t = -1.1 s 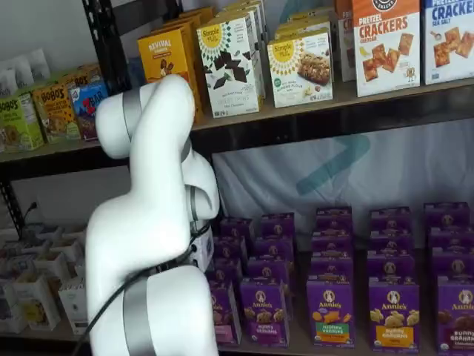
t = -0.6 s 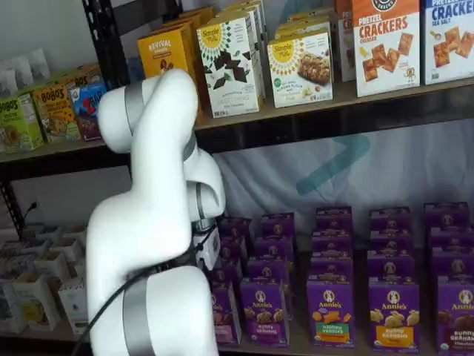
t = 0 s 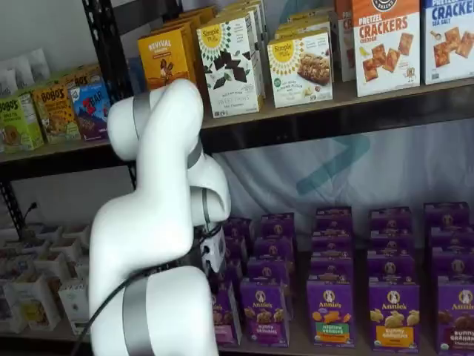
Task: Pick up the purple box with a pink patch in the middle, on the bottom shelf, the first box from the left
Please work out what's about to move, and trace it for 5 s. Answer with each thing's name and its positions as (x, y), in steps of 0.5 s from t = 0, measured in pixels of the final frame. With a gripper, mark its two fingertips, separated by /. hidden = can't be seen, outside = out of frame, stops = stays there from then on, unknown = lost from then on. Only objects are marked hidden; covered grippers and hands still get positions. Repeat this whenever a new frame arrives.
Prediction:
gripper: (215, 290)/(223, 268) (217, 292)/(224, 270) (217, 298)/(225, 276) (217, 304)/(225, 281) (217, 308)/(225, 285) (219, 309)/(226, 289) (220, 308)/(225, 293) (220, 309)/(225, 294) (221, 307)/(225, 295) stops

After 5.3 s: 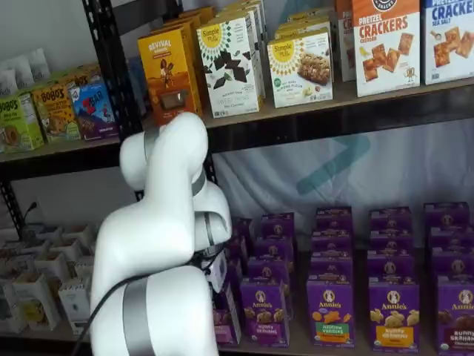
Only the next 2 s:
purple box with pink patch: (216, 312) (211, 317) (206, 321) (202, 320) (199, 320)
gripper: (221, 304)/(223, 296) (217, 306)/(219, 298) (212, 307)/(215, 298) (208, 305)/(211, 296) (205, 297)/(209, 288)

